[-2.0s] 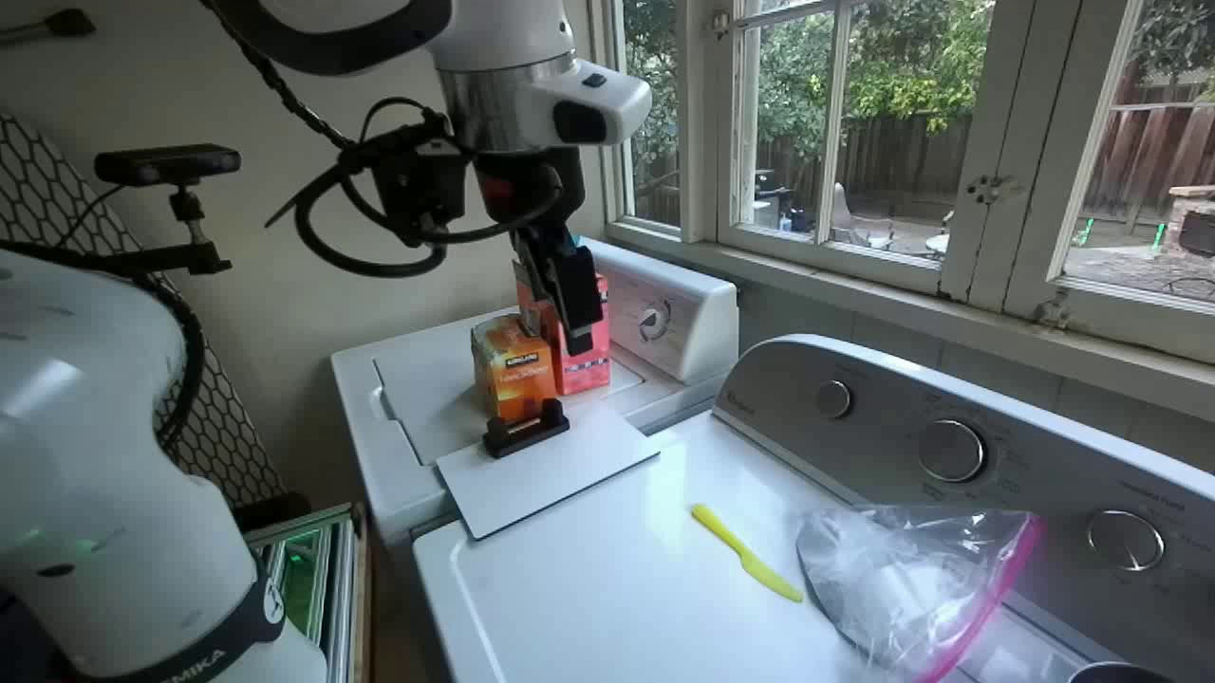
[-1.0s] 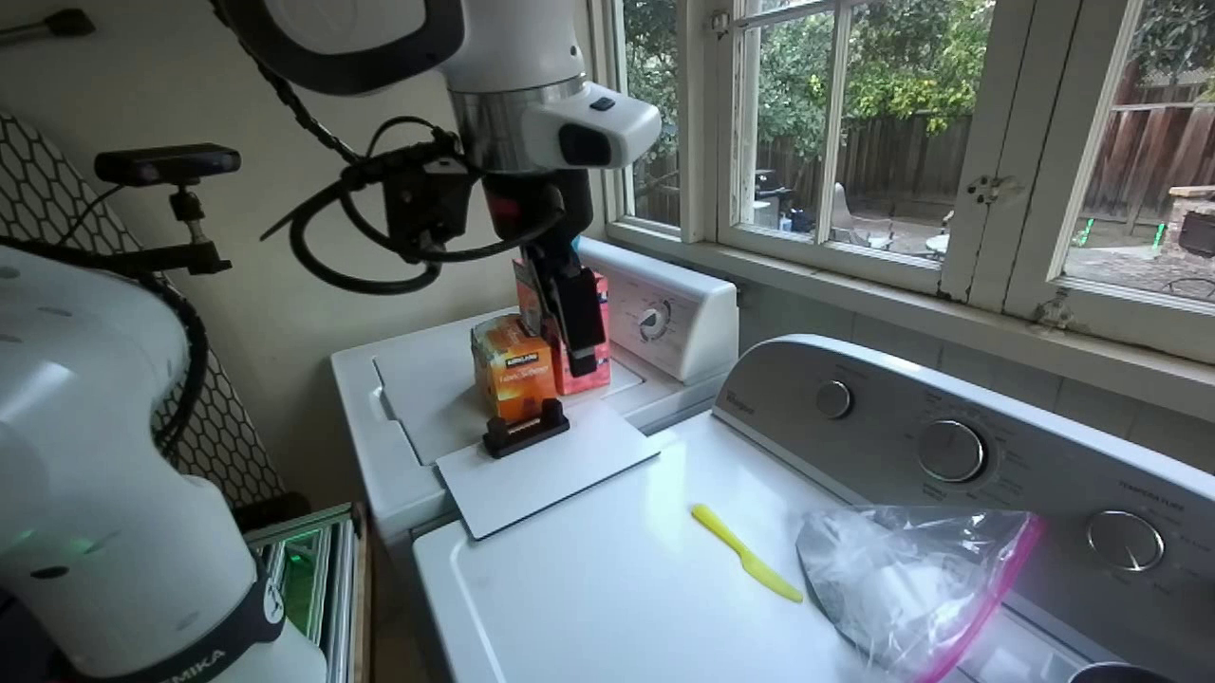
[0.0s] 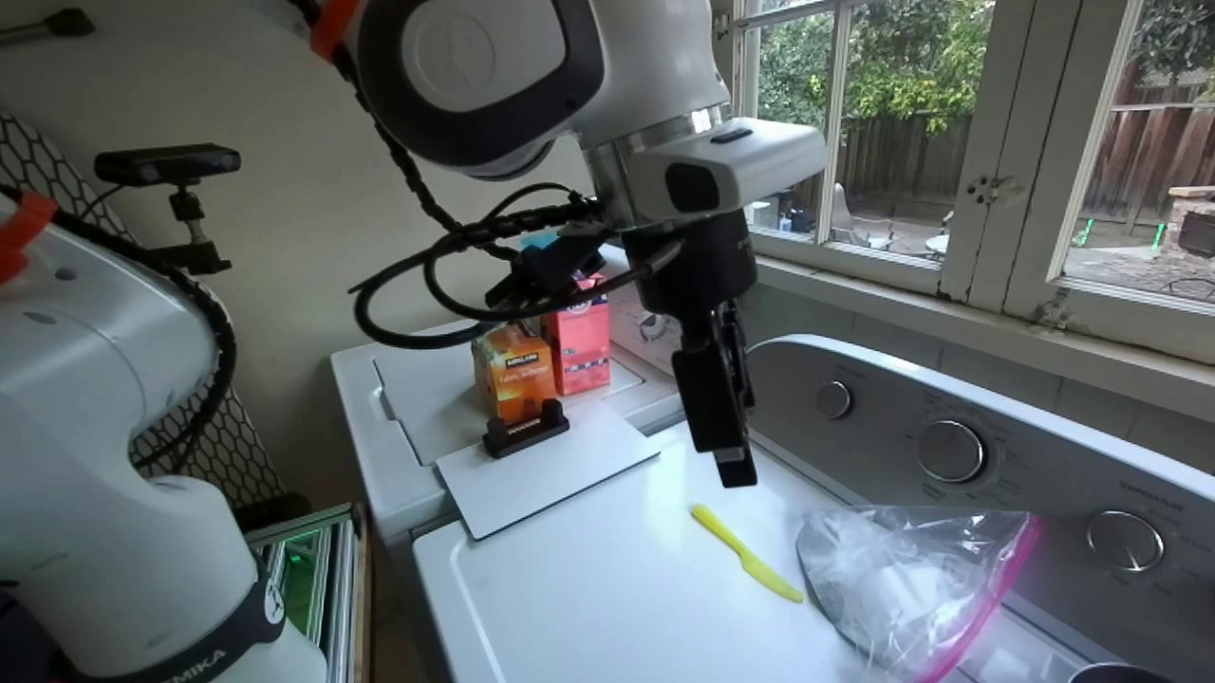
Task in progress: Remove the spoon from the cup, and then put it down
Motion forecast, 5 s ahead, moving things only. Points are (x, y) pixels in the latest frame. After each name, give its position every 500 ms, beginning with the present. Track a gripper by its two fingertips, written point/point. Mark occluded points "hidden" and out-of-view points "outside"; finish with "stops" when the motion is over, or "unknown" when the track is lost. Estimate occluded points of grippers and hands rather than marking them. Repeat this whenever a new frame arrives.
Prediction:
gripper: (741, 481)/(739, 411) (749, 639)/(794, 535) outside/(802, 601) outside/(931, 648) outside outside outside outside outside outside outside

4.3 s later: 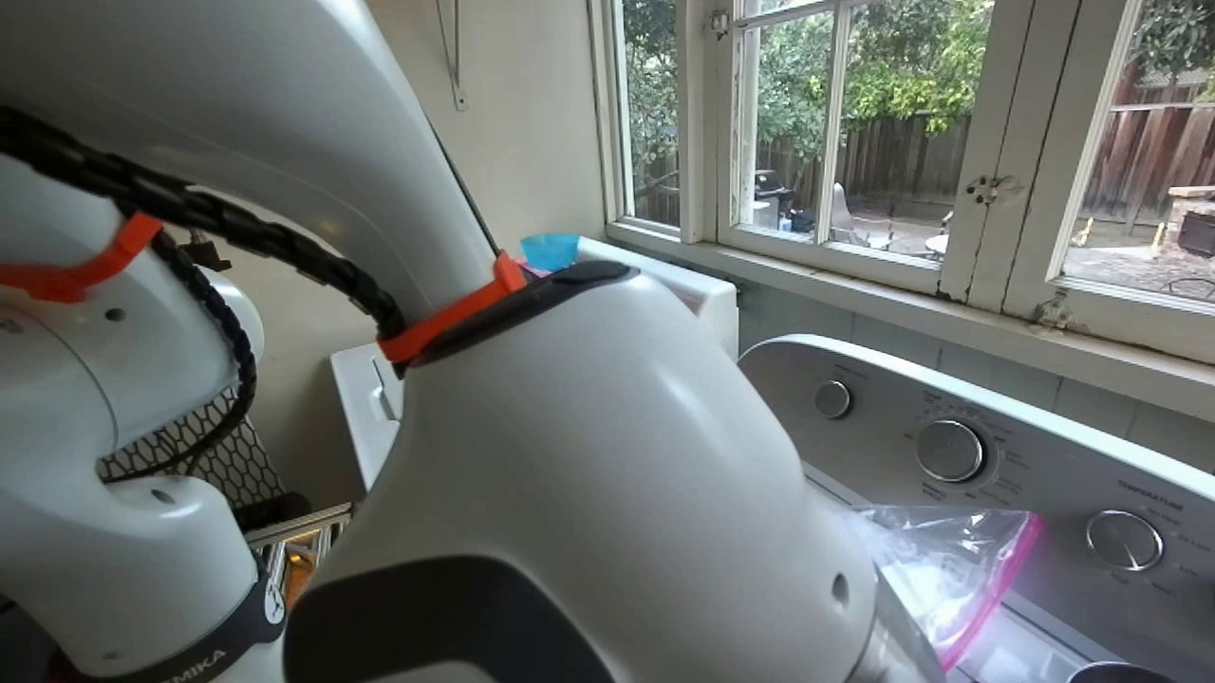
gripper: outside outside outside outside outside outside outside (1161, 677)/(1161, 667) (948, 548)/(950, 542) (843, 560)/(846, 556) (786, 576)/(788, 572)

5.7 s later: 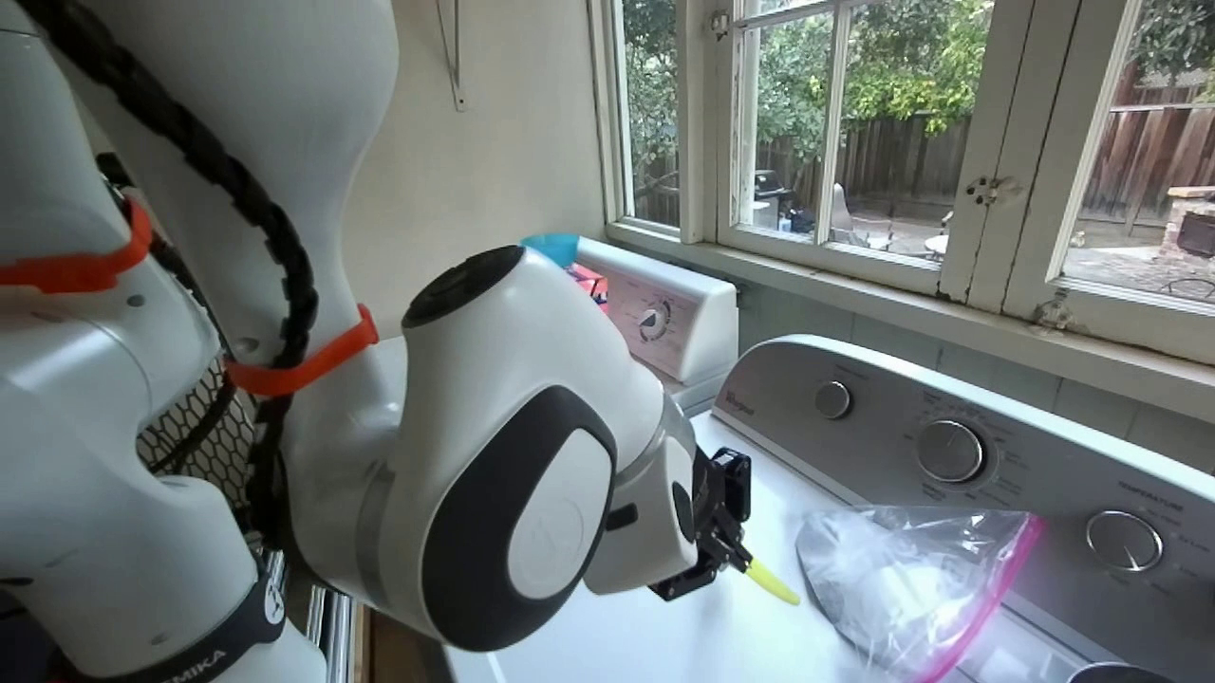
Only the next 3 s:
gripper: (735, 560)/(737, 556) (707, 528)/(709, 524) (688, 557)/(690, 554) (682, 585)/(693, 558) (665, 630)/(694, 554) (638, 651)/(681, 572) (610, 678)/(657, 601)

